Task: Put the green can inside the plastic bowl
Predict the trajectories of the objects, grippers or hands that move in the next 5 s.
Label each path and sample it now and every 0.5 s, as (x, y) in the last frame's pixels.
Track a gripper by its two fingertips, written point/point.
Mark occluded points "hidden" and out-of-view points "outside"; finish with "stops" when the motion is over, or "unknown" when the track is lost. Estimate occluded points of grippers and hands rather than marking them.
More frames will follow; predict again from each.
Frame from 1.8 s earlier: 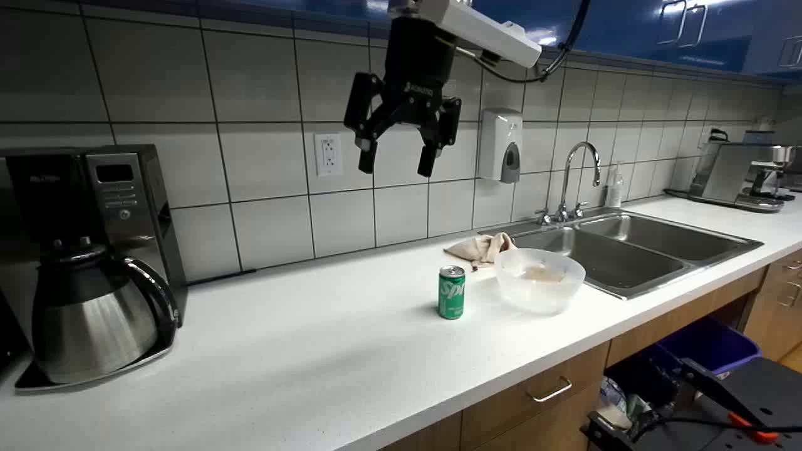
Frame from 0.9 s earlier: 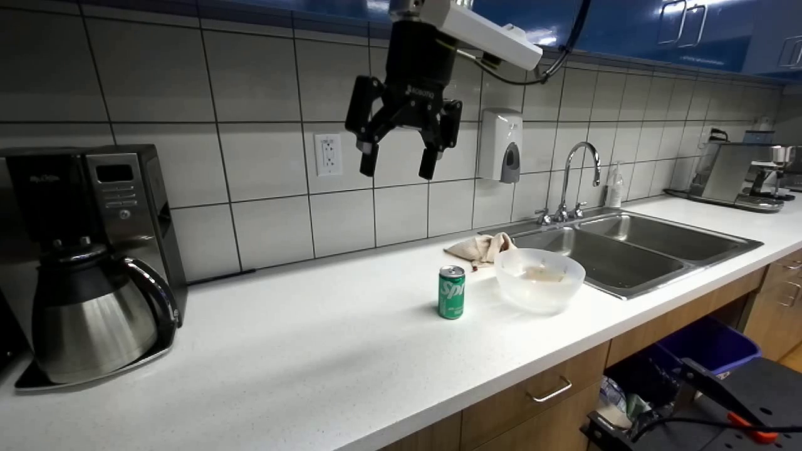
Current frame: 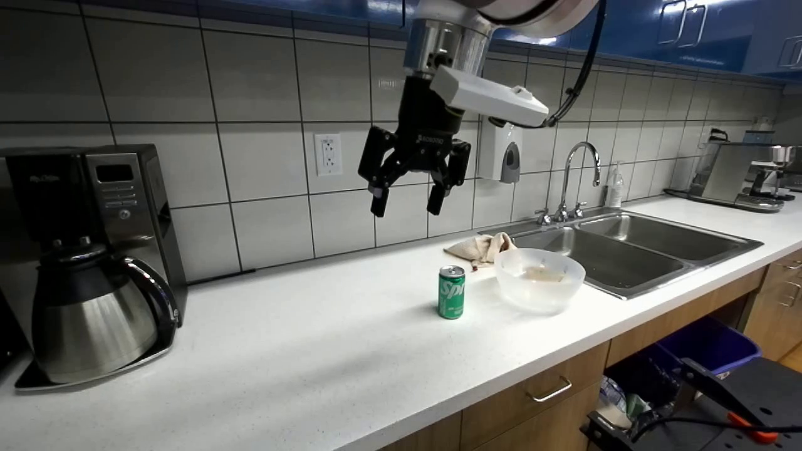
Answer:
gripper: (429, 211)/(379, 214) (451, 221)/(405, 228) (484, 223)/(441, 227) (491, 228)/(450, 230) (491, 243)/(451, 245) (480, 253)/(442, 257) (477, 262)/(439, 265) (475, 270)/(439, 273) (472, 278)/(436, 283) (469, 285)/(433, 290) (466, 291)/(438, 295)

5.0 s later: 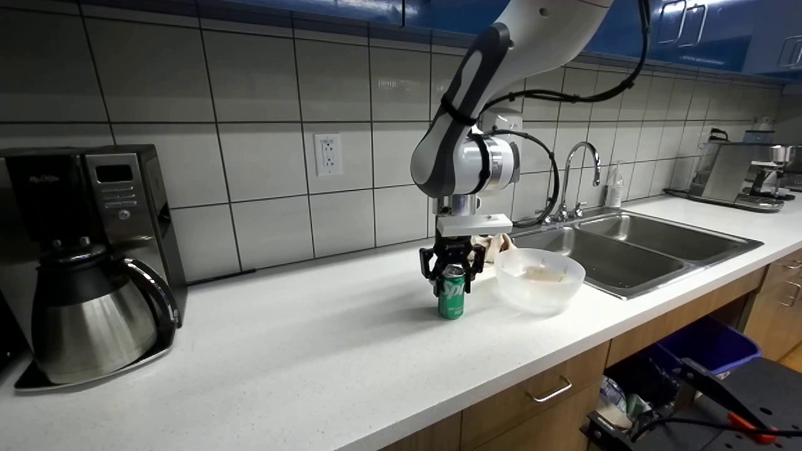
green soda can: (451, 292) (446, 283) (445, 272) (453, 253) (475, 242) (509, 239) (532, 242) (546, 250) (560, 258) (561, 268) (555, 274)
gripper: (466, 291)/(438, 295) (463, 292)/(439, 296) (453, 270)/(429, 273) (460, 249)/(435, 251) (489, 245)/(464, 248) (523, 241)/(496, 244) (560, 238)/(531, 241) (583, 244)/(553, 245) (583, 258)/(554, 258) (575, 271)/(548, 268) (569, 281)/(543, 277)

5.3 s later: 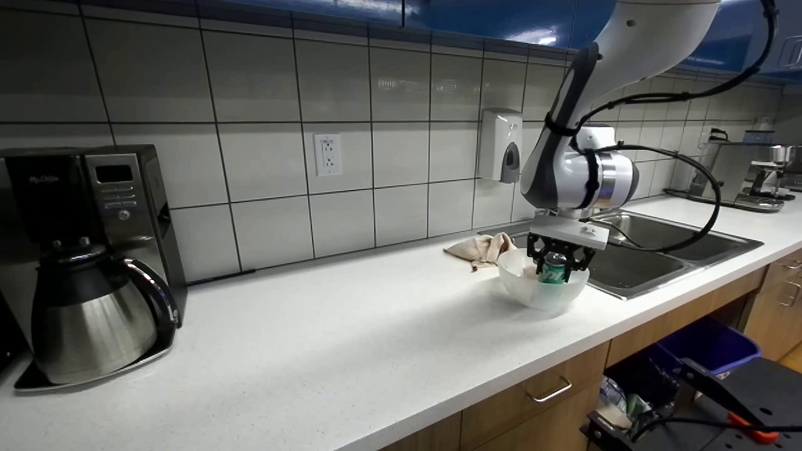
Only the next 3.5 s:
gripper: (565, 280)/(540, 274) (571, 281)/(537, 271) (573, 280)/(535, 269) (567, 264)/(530, 254) (558, 243)/(522, 233) (539, 233)/(502, 223) (513, 221)/(474, 211) (479, 208)/(435, 198)

